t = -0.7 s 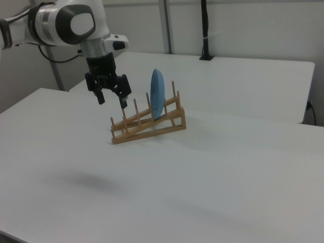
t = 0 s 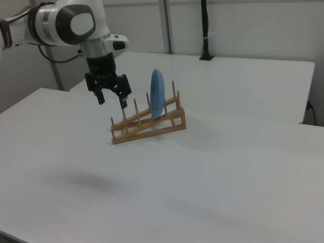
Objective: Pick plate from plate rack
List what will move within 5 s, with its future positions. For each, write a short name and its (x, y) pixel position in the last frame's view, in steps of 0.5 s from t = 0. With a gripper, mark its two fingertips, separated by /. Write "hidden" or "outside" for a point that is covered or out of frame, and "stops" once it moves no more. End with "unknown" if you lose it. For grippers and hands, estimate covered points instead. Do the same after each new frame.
blue plate: (157, 94) (157, 94) (157, 94) (157, 94) (157, 94) (157, 94) (157, 94) (157, 94) (157, 92) (149, 98) (140, 106)
gripper: (125, 107)/(104, 104) (135, 95)/(114, 92) (149, 79)/(129, 78) (165, 83)/(148, 86) (166, 83)/(158, 85) (165, 83)/(159, 84) (166, 87)/(159, 89) (165, 85)/(160, 87) (163, 86)/(162, 86) (163, 69)/(162, 70) (168, 61)/(166, 61)

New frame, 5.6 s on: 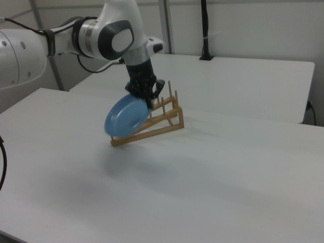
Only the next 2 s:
blue plate: (128, 115) (120, 149) (115, 172) (114, 178) (113, 183)
gripper: (153, 109)/(151, 109) (142, 146)/(141, 146) (144, 171)/(143, 171) (147, 176)/(138, 176) (157, 147)/(131, 145)

